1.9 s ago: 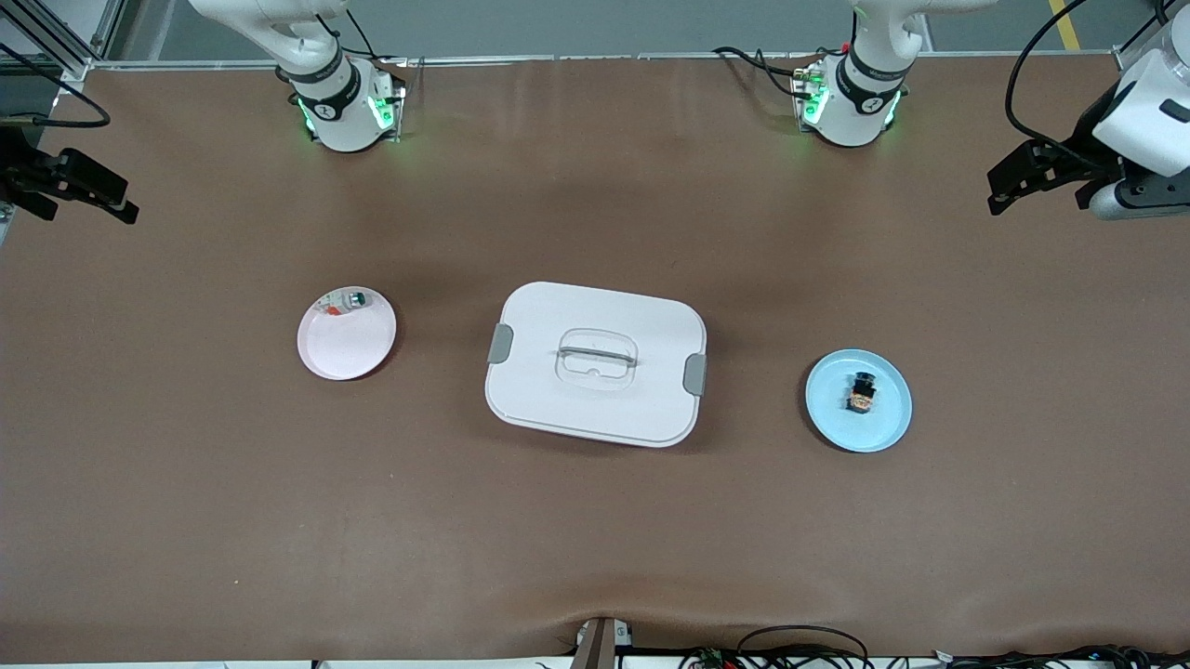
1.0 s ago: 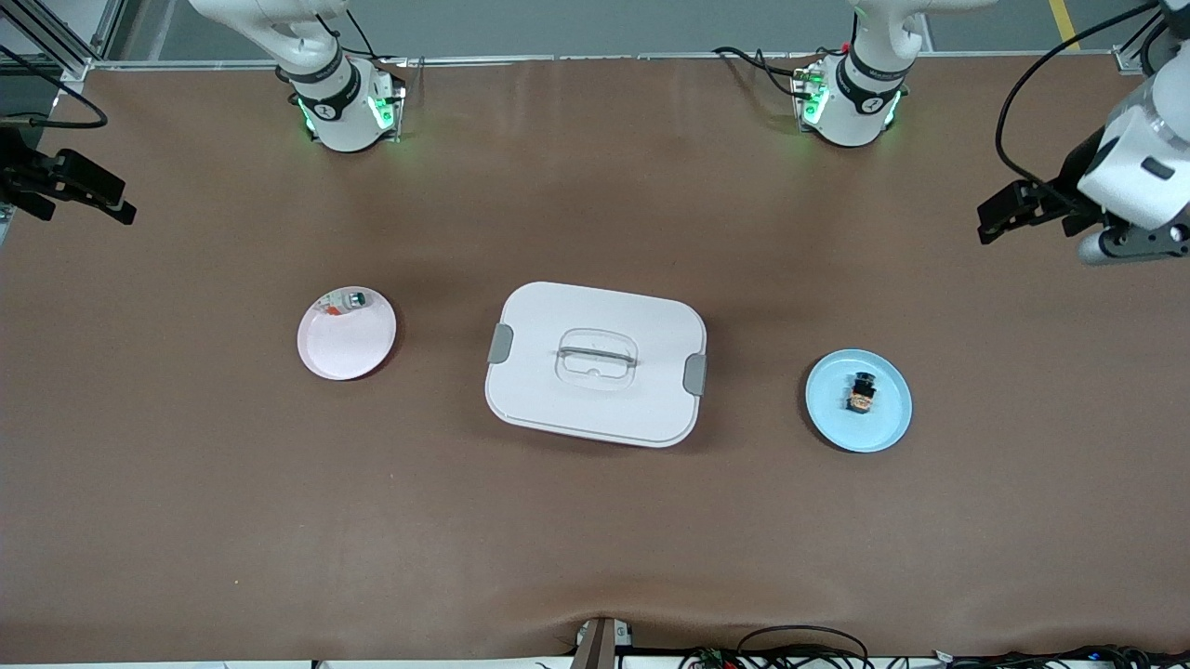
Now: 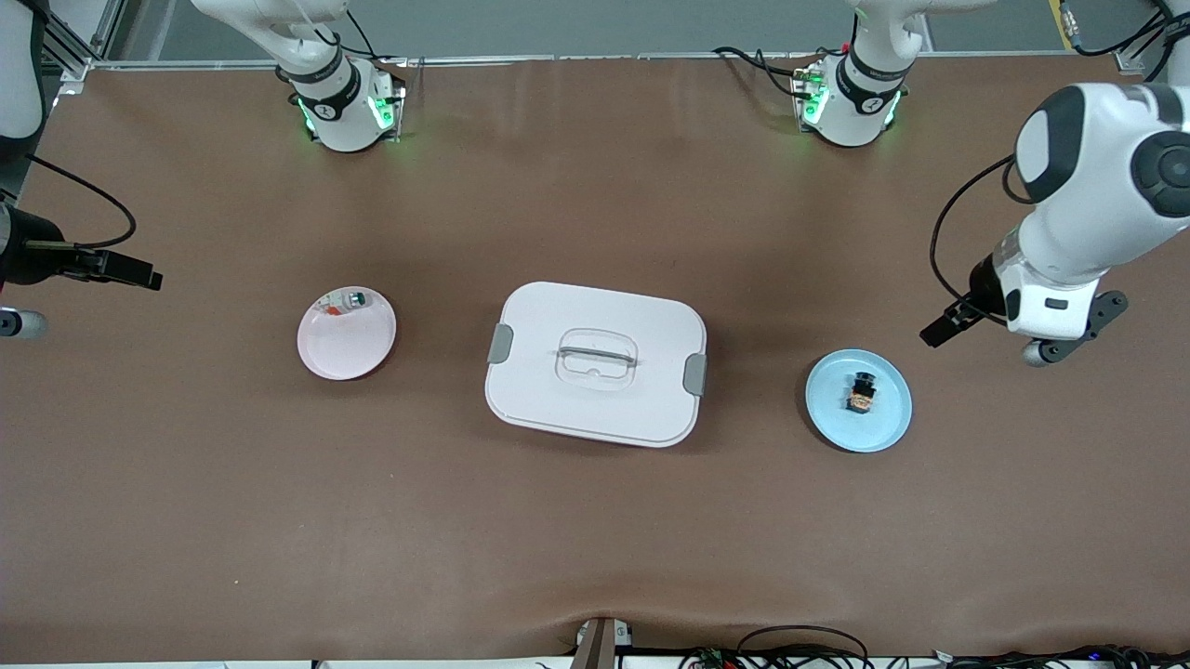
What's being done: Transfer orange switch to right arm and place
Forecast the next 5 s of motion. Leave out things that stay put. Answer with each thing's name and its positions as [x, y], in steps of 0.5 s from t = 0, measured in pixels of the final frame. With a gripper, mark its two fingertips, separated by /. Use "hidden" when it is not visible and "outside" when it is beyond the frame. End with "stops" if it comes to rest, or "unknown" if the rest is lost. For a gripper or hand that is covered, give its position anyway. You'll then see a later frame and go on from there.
orange and black switch: [861, 392] [861, 392] [861, 392] [861, 392] [861, 392] [861, 392] [861, 392] [861, 394] [859, 395] [810, 380] [761, 365]
robot's left gripper: [928, 339]/[973, 305] [888, 377]/[915, 336] [867, 399]/[891, 358] [859, 409]/[875, 366] [855, 412]/[867, 367] [853, 414]/[864, 370] [855, 416]/[866, 372] [855, 415]/[865, 373] [856, 416]/[864, 383] [853, 421]/[862, 386] [785, 393]/[792, 353]
robot's right gripper: [92, 274]/[157, 282] [93, 274]/[157, 282] [104, 272]/[168, 278] [109, 268]/[172, 274] [116, 268]/[177, 273] [118, 267]/[179, 273] [131, 268]/[194, 272] [153, 266]/[217, 267] [159, 253]/[221, 254] stops

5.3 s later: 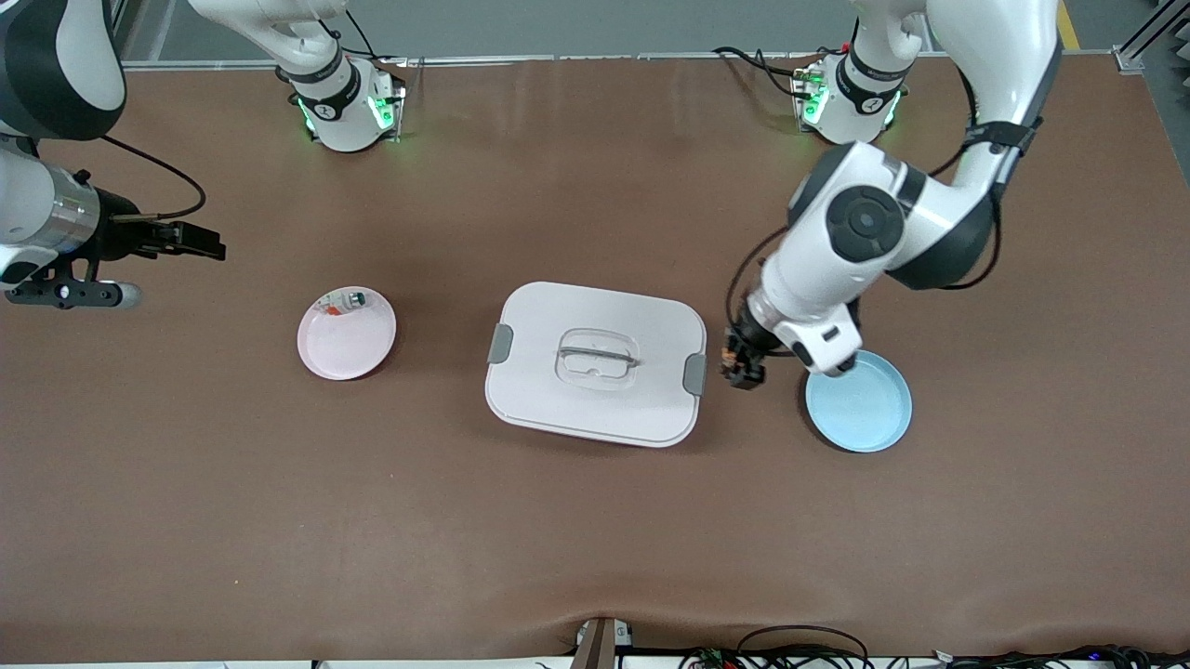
orange and black switch: [736, 357] [615, 312] [552, 292] [531, 286] [508, 273] [506, 273] [501, 271] [498, 270] [497, 274] [495, 280] [465, 281]
robot's left gripper: [732, 375]/[737, 333] [607, 324]/[613, 281] [546, 307]/[552, 265] [526, 301]/[531, 258] [500, 287]/[507, 244] [499, 287]/[506, 245] [492, 284]/[498, 242] [492, 285]/[497, 243] [492, 286]/[497, 243] [496, 304]/[503, 246] [608, 352]/[627, 297]
robot's right gripper: [158, 251]/[221, 253] [158, 251]/[221, 252] [218, 255]/[263, 254] [358, 266]/[386, 261] [441, 261]/[471, 250] [467, 269]/[498, 259] [483, 270]/[514, 261] [504, 267]/[518, 263] [504, 268]/[517, 264] [505, 276]/[517, 270] [473, 277]/[489, 266]

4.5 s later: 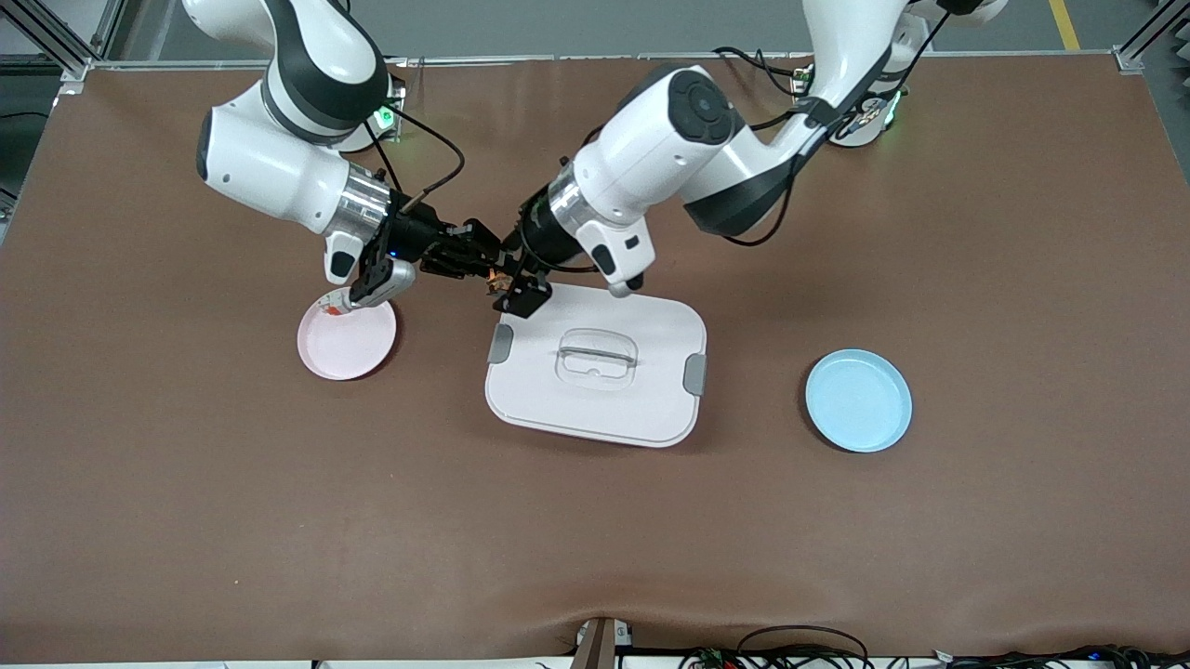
orange and black switch: [495, 281] [462, 281] [416, 296] [359, 323] [330, 332] [334, 332] [339, 334] stops
robot's left gripper: [501, 309]/[508, 251] [621, 355]/[642, 300] [797, 386]/[844, 345] [903, 367]/[970, 340] [981, 310]/[1058, 297] [988, 254]/[1066, 243] [989, 244]/[1068, 234] [979, 233]/[1056, 224] [979, 231]/[1056, 224] [1004, 230]/[1084, 225] [973, 230]/[1052, 228]
robot's right gripper: [505, 276]/[518, 269] [468, 278]/[484, 267] [410, 292]/[423, 276] [353, 330]/[359, 311] [327, 342]/[329, 324] [333, 339]/[335, 322] [340, 342]/[342, 326] [341, 344]/[343, 329] [342, 349]/[344, 333] [337, 362]/[342, 323] [340, 357]/[343, 310]

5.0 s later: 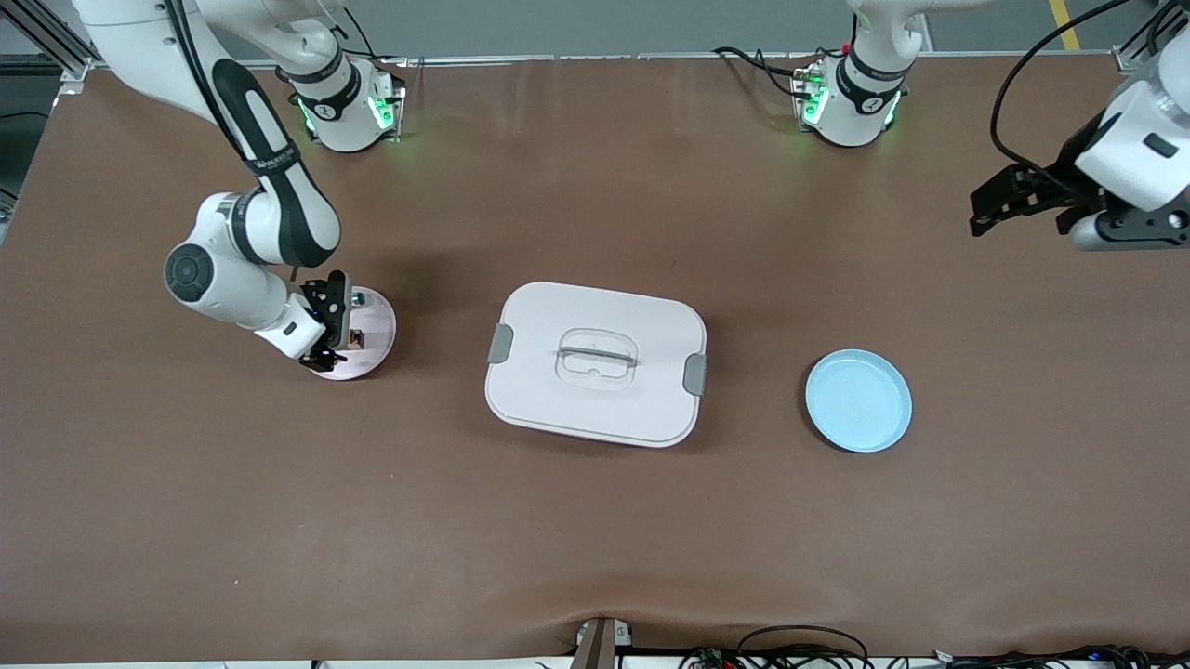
robot's left gripper: [976, 230]/[1055, 228] [959, 225]/[1037, 224] [948, 223]/[1030, 224] [969, 235]/[1051, 236] [986, 236]/[1069, 236] [1009, 232]/[1094, 230] [999, 230]/[1083, 230] [999, 227]/[1082, 228] [994, 225]/[1076, 227] [991, 219]/[1073, 220] [990, 216]/[1071, 218]
robot's right gripper: [340, 358]/[344, 311] [299, 343]/[317, 293] [204, 317]/[244, 270] [144, 288]/[205, 255] [93, 267]/[160, 244] [66, 247]/[138, 248] [42, 242]/[117, 247] [17, 250]/[96, 236] [25, 236]/[103, 233] [36, 227]/[112, 227] [35, 226]/[110, 226]

